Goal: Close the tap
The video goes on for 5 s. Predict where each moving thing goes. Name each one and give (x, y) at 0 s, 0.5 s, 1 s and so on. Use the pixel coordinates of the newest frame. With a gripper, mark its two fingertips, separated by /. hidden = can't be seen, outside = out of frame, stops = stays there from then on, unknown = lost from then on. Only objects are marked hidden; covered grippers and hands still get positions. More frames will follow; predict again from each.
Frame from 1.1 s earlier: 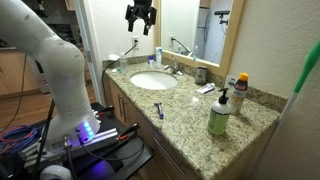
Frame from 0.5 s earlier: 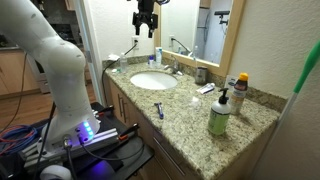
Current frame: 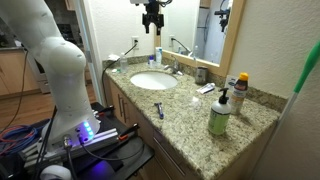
gripper: (159, 35)/(148, 33) (164, 45)/(156, 42) (166, 43)/(159, 41) (165, 59)/(159, 56) (170, 56)/(164, 53) (172, 58)/(167, 54) (174, 59)/(170, 56) (174, 57)/(172, 56) (173, 60)/(170, 58) (170, 59)/(169, 59) (170, 60)/(169, 59)

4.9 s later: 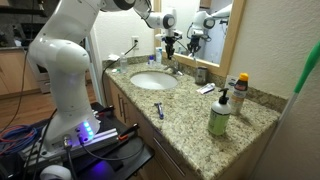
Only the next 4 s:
gripper: (170, 59)/(169, 59) (168, 64)/(167, 64) (170, 73)/(169, 73) (173, 60)/(170, 59) (172, 57)/(167, 53) (173, 59)/(169, 55) (177, 60)/(173, 57) (177, 62)/(173, 59) (176, 63)/(172, 60)

